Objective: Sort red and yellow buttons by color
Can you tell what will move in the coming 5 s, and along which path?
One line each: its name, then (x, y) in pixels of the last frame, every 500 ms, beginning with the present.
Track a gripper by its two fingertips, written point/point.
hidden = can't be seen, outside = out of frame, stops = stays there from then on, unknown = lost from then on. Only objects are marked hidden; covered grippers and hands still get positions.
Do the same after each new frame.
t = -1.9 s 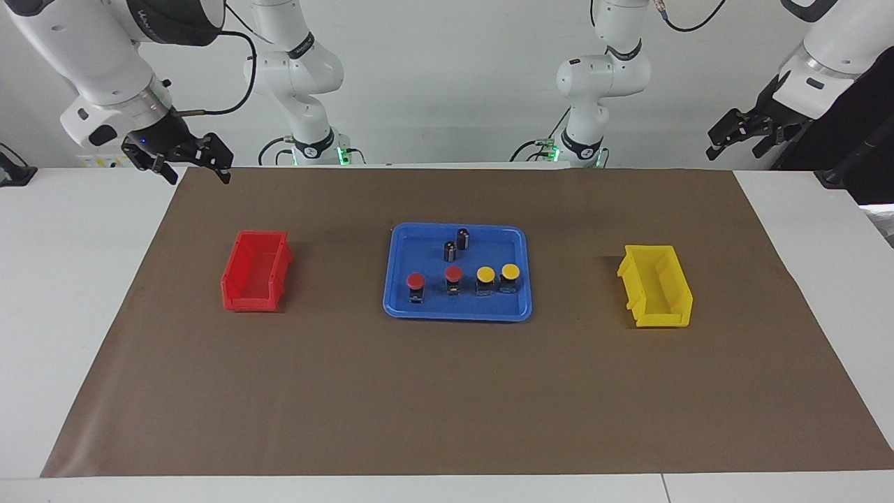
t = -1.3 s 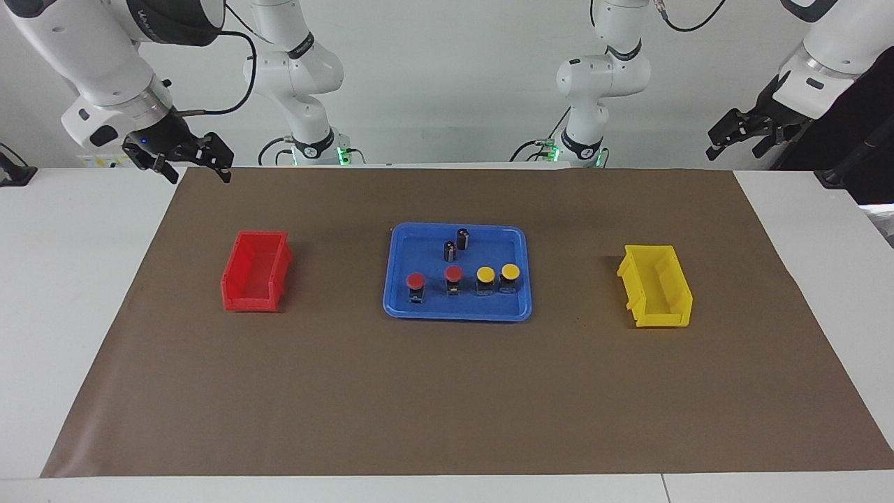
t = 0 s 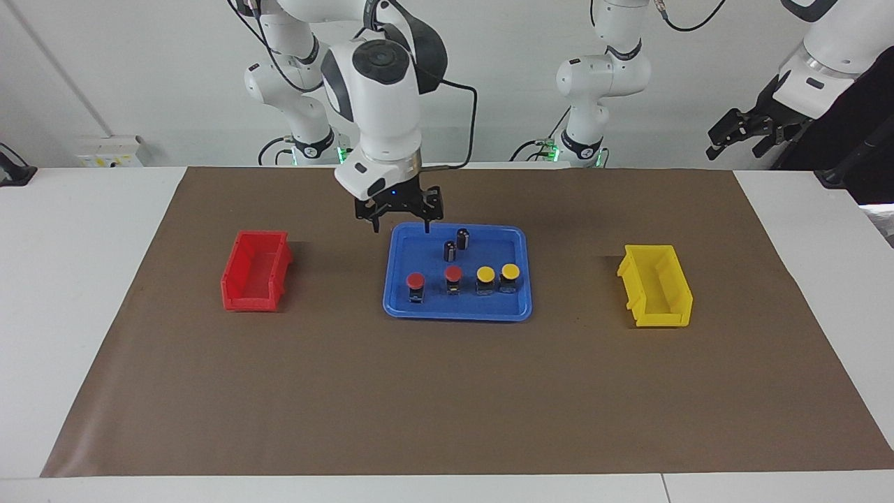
red push button: (415, 286) (415, 286) (415, 286) (416, 287) (416, 287) (361, 269) (280, 246) (250, 243) (257, 250) (260, 254) (262, 256)
robot's left gripper: (713, 155)/(757, 153) (713, 155)/(757, 153) (713, 155)/(757, 153) (713, 155)/(757, 153) (713, 155)/(757, 153) (710, 154)/(753, 152) (639, 165)/(685, 163) (534, 224)/(574, 223) (517, 263)/(551, 263) (496, 272)/(529, 272) (498, 273)/(526, 272)
robot's right gripper: (375, 228)/(421, 229) (390, 259)/(431, 259) (394, 278)/(433, 278) (400, 286)/(432, 285) (409, 286)/(426, 286) (372, 274)/(390, 272) (252, 241)/(271, 237) (241, 242)/(258, 237) (251, 250)/(268, 246) stops

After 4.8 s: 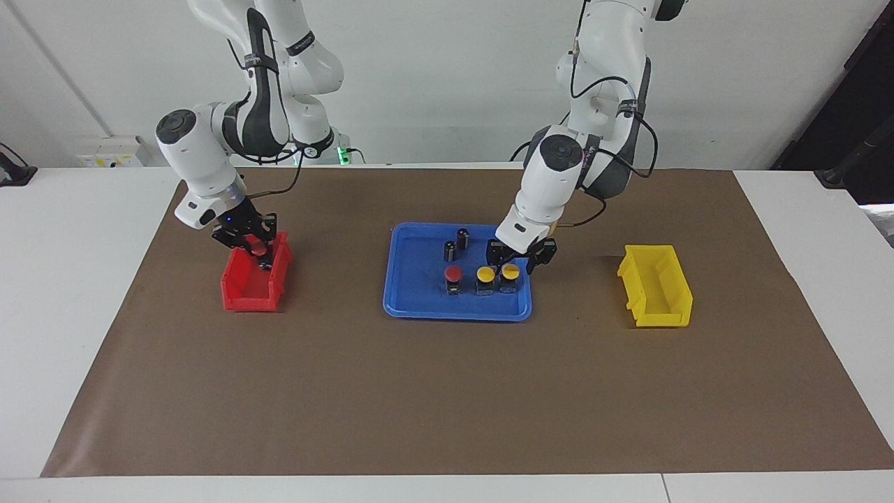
red push button: (453, 279) (453, 279) (453, 279) (453, 279) (453, 279) (453, 279) (453, 279) (453, 279) (453, 281) (439, 281) (375, 273)
yellow push button: (510, 277) (510, 277) (537, 271) (613, 247) (649, 253) (655, 261) (653, 267) stops
robot's left gripper: (497, 273)/(526, 272) (499, 273)/(525, 272) (506, 267)/(522, 265) (606, 239)/(623, 237) (653, 246)/(669, 244) (654, 256)/(669, 254) (648, 263)/(663, 261) (648, 269)/(663, 267) (648, 261)/(676, 257) (617, 248)/(657, 246) (534, 254)/(572, 251)
robot's right gripper: (254, 254)/(270, 251) (249, 255)/(272, 250) (240, 246)/(265, 239) (317, 245)/(348, 240) (429, 266)/(462, 264) (438, 282)/(469, 280) (435, 283)/(465, 281) (438, 280)/(467, 278) (440, 282)/(463, 280) (444, 281)/(458, 280) (346, 270)/(362, 269)

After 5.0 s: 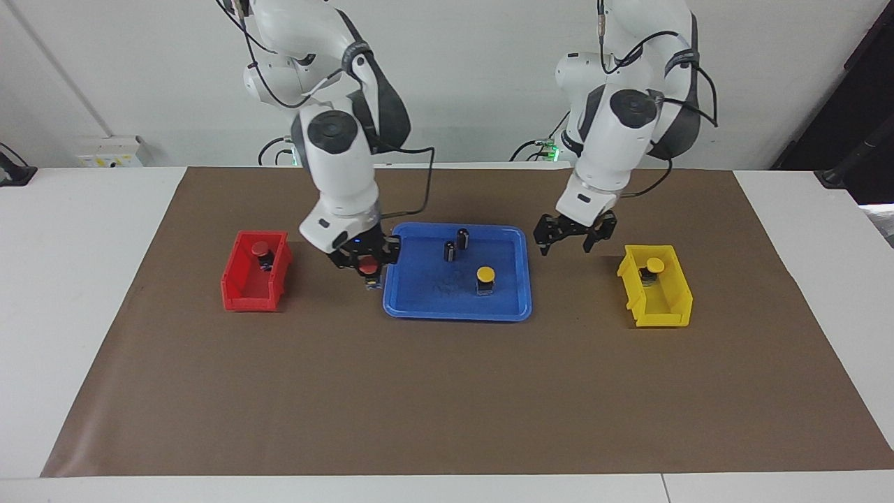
red push button: (370, 272) (259, 266) (247, 271) (246, 274) (252, 277) stops
yellow push button: (485, 279) (485, 279) (485, 279) (485, 281) (487, 279) (499, 275) (557, 275) (634, 287) (668, 294) stops
robot's left gripper: (528, 255)/(567, 252) (478, 270)/(513, 267) (468, 281)/(500, 277) (479, 282)/(496, 279) (479, 281)/(494, 279) (483, 273)/(499, 271) (573, 279)/(590, 274) (663, 289)/(681, 287) (669, 292)/(687, 291) (664, 295)/(682, 295) (658, 297)/(674, 297)
robot's right gripper: (338, 269)/(355, 267) (245, 261)/(262, 259) (241, 272)/(257, 270) (240, 274)/(255, 272) (245, 276)/(259, 274) (245, 277)/(260, 275) (243, 277)/(263, 275) (235, 272)/(257, 269) (203, 244)/(247, 237) (168, 205)/(220, 199) (166, 202)/(218, 198)

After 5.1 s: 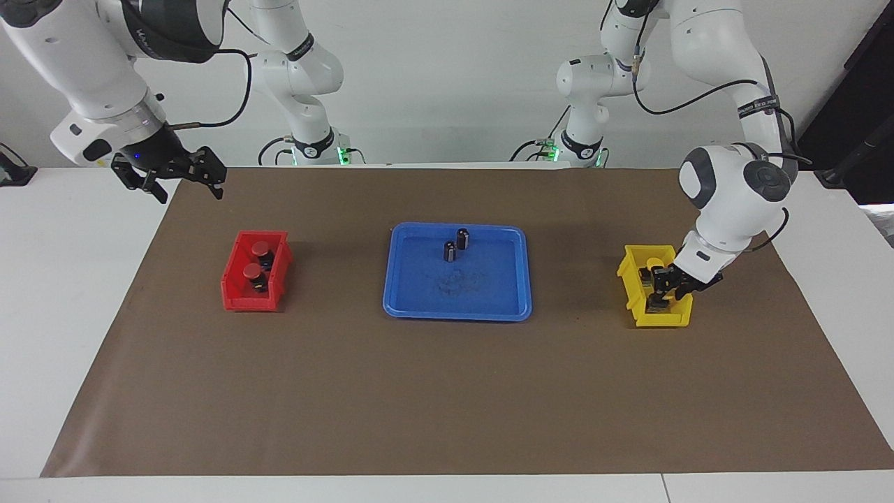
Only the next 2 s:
robot's left gripper: (659, 298)/(676, 297) (661, 299)/(678, 299) (654, 298)/(681, 298) (663, 278)/(705, 278) (686, 232)/(732, 231)

